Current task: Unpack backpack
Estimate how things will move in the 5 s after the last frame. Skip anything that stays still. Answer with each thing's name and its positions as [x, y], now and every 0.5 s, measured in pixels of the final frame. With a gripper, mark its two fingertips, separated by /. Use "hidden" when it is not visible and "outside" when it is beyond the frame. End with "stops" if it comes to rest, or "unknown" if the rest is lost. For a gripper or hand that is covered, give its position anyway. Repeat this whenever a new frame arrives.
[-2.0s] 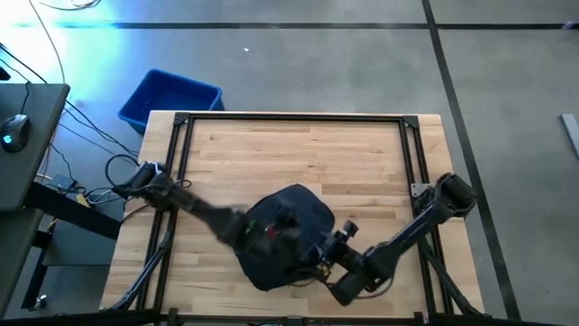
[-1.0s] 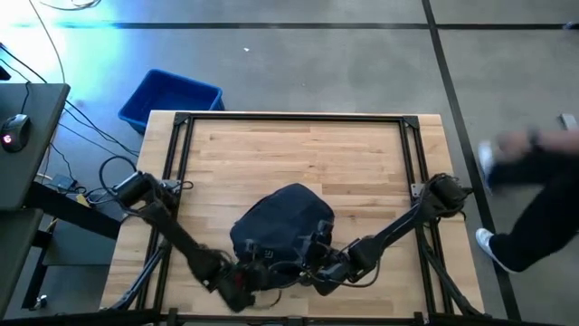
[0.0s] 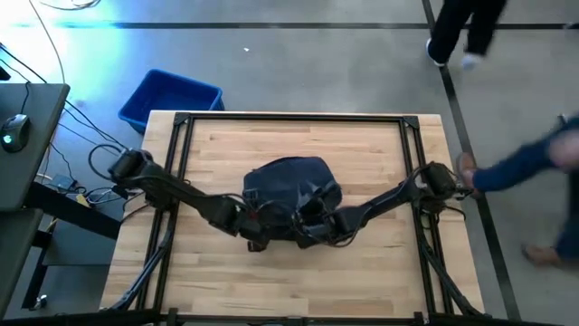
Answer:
dark blue backpack: [292, 198] [292, 198] [292, 199] [292, 201] [292, 203] [293, 201] [292, 205] [286, 209] stops
robot's left gripper: [267, 218]/[267, 218] [248, 251]/[248, 252] [258, 231]/[254, 244] [259, 210]/[257, 221] [264, 233]/[264, 233] [270, 234]/[270, 234] [274, 245]/[274, 245] [267, 252]/[267, 252] [268, 255]/[268, 255] [260, 251]/[260, 251] [261, 250]/[261, 250]
robot's right gripper: [299, 187]/[306, 181] [286, 211]/[292, 204] [287, 230]/[292, 223] [286, 232]/[291, 224] [282, 274]/[282, 264] [282, 257]/[287, 248] [286, 248]/[291, 238] [282, 247]/[286, 240] [278, 251]/[283, 241] [291, 242]/[291, 242] [290, 243]/[290, 243]

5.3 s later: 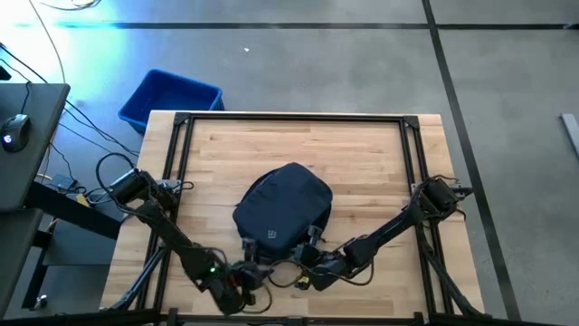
dark blue backpack: [282, 211] [283, 212] [284, 212] [282, 213] [284, 213] [293, 227] [291, 226] [285, 218] [272, 205] [270, 214] [268, 223]
robot's left gripper: [274, 261]/[274, 268] [278, 255]/[278, 266] [277, 253]/[277, 258] [262, 253]/[262, 253] [244, 219]/[244, 221] [262, 249]/[263, 258] [282, 257]/[281, 266] [265, 235]/[265, 236] [262, 238]/[262, 238] [274, 255]/[274, 255] [274, 256]/[274, 256]
robot's right gripper: [286, 251]/[286, 251] [286, 255]/[286, 255] [288, 256]/[288, 256] [304, 248]/[304, 248] [290, 262]/[290, 262] [288, 265]/[288, 265] [286, 266]/[286, 266] [293, 276]/[293, 276] [289, 274]/[289, 274] [288, 273]/[291, 261] [290, 260]/[290, 259]

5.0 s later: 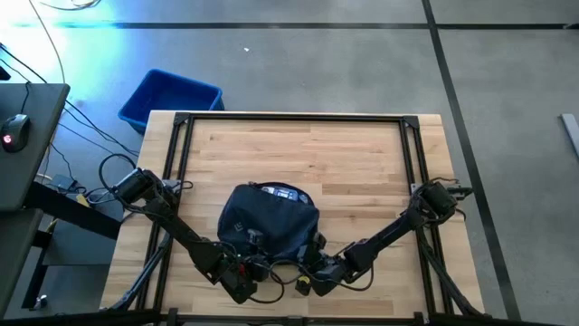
dark blue backpack: [268, 223] [261, 207] [277, 213] [281, 216] [280, 215] [279, 212] [285, 220] stops
robot's left gripper: [274, 256]/[274, 256] [255, 234]/[255, 235] [256, 233]/[256, 243] [280, 263]/[277, 274] [272, 265]/[272, 266] [251, 237]/[251, 237] [247, 233]/[248, 240] [279, 263]/[278, 271] [283, 261]/[283, 262] [264, 262]/[264, 262] [255, 254]/[255, 254]
robot's right gripper: [290, 260]/[290, 259] [302, 256]/[302, 256] [286, 271]/[286, 271] [286, 270]/[286, 270] [294, 266]/[294, 266] [314, 252]/[314, 252] [288, 272]/[288, 272] [287, 272]/[287, 272] [288, 274]/[288, 274] [312, 258]/[312, 258] [345, 245]/[345, 245]

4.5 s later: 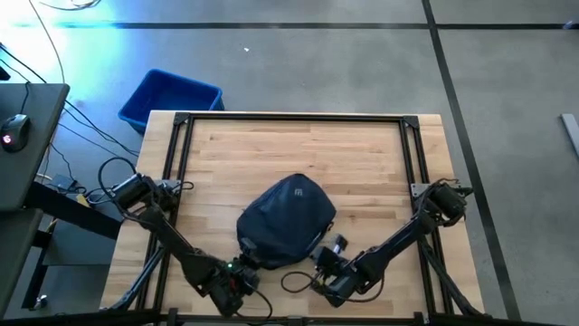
dark blue backpack: [285, 222] [287, 222] [291, 215] [298, 199] [304, 182] [318, 158] [317, 165] [313, 172] [310, 166] stops
robot's left gripper: [264, 262]/[264, 262] [255, 254]/[255, 254] [256, 255]/[256, 255] [265, 257]/[265, 257] [278, 210]/[278, 210] [298, 173]/[298, 174] [297, 203]/[296, 210] [283, 208]/[283, 216] [281, 200]/[282, 207] [288, 212]/[289, 220] [252, 227]/[252, 236]
robot's right gripper: [312, 258]/[312, 258] [345, 245]/[345, 245] [347, 242]/[347, 242] [327, 260]/[334, 249] [328, 211]/[333, 204] [342, 172]/[349, 168] [348, 190]/[355, 185] [345, 212]/[351, 205] [331, 195]/[336, 190] [338, 187]/[344, 183] [351, 197]/[355, 191]

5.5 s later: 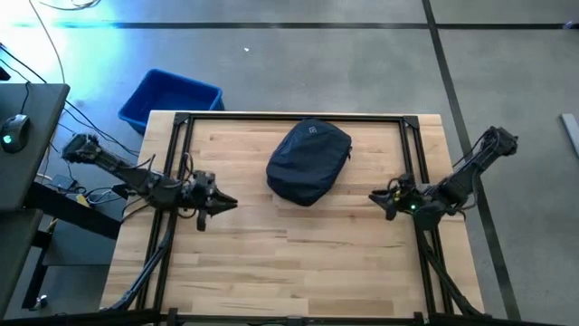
robot's left gripper: [238, 203]/[237, 206] [244, 190]/[244, 191] [249, 181]/[249, 182] [247, 184]/[247, 185] [234, 187]/[234, 188] [227, 182]/[227, 183] [228, 177]/[228, 178] [228, 172]/[228, 173] [228, 180]/[228, 181] stops
robot's right gripper: [369, 195]/[372, 192] [356, 199]/[355, 194] [356, 173]/[357, 168] [354, 176]/[356, 171] [358, 180]/[359, 174] [367, 169]/[368, 163] [365, 170]/[367, 164] [365, 170]/[367, 164] [365, 181]/[365, 174] stops

